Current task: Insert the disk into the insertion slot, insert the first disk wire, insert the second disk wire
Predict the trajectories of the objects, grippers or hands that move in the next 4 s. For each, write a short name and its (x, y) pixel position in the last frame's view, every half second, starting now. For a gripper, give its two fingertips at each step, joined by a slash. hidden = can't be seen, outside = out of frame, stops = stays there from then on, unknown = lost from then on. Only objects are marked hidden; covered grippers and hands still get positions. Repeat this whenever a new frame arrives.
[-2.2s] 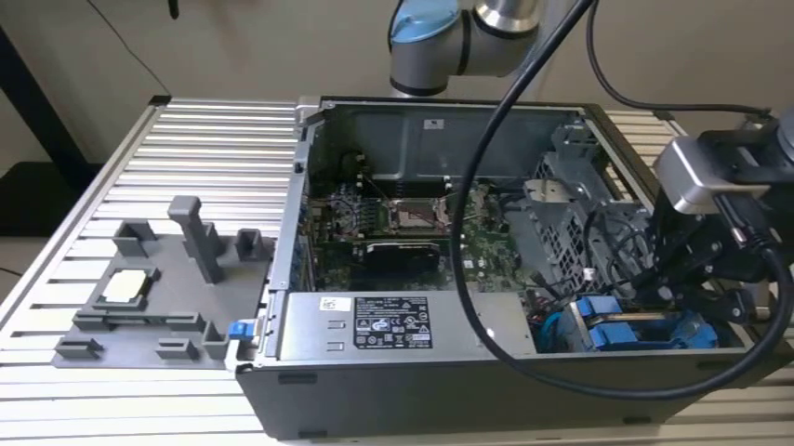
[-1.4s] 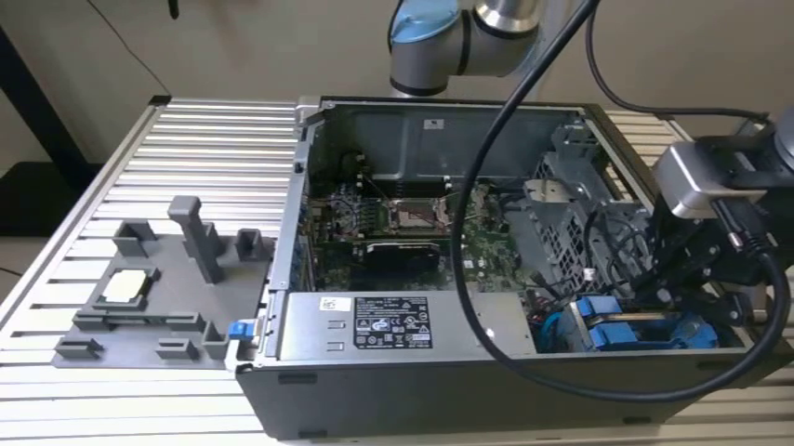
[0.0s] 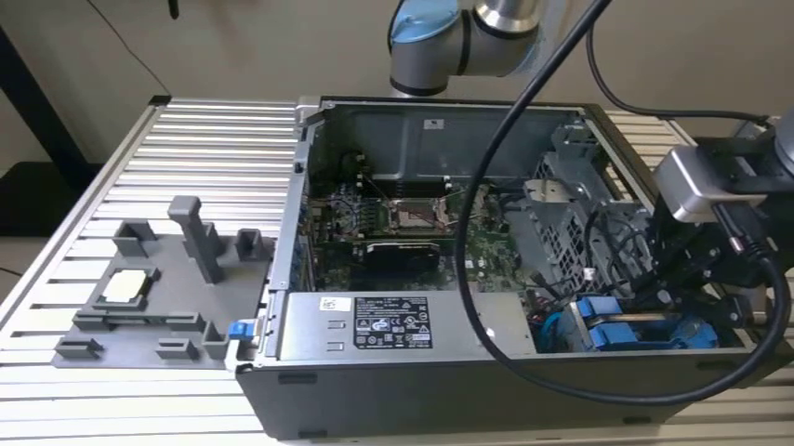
gripper: (644, 289)/(647, 295) (642, 292)/(645, 298) (642, 292)/(645, 298) (641, 287)/(648, 301) (653, 273)/(660, 288) (666, 258)/(673, 273) (678, 244)/(686, 259) stops

